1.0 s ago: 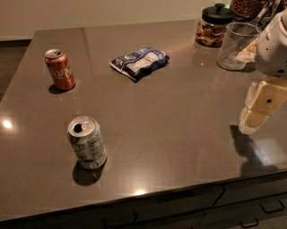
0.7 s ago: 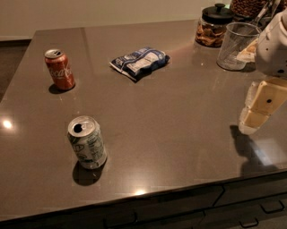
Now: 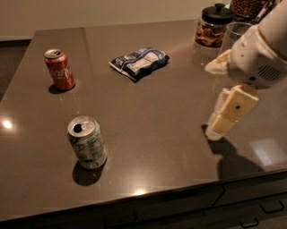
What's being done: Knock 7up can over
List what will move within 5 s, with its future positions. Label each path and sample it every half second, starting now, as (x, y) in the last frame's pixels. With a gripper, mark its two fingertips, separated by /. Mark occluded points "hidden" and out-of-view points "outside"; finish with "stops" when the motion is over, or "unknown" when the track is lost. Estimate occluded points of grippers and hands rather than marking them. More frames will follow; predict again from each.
silver and green 7up can: (87, 143) (87, 143) (87, 143) (87, 143) (87, 143) (87, 143) (87, 143) (86, 136) (89, 128) (104, 113) (118, 108)
robot gripper with yellow fingers: (211, 136)/(207, 68) (179, 145)/(180, 76) (148, 153)/(154, 84) (120, 160)/(130, 90) (101, 165)/(113, 94) (81, 169)/(96, 98) (67, 171)/(85, 102) (65, 156)/(75, 115) (70, 144)/(78, 110) (88, 127)/(95, 95) (107, 124)/(110, 94)

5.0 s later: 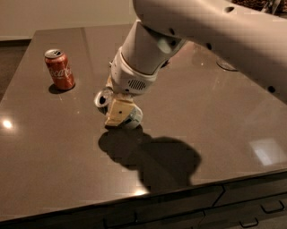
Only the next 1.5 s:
silver and green 7up can: (118, 108) (123, 110) (125, 110) (127, 111)
robot gripper with yellow fingers: (107, 124)/(110, 94) (114, 126)/(115, 97) (117, 127)/(117, 99) (119, 132)/(118, 99)

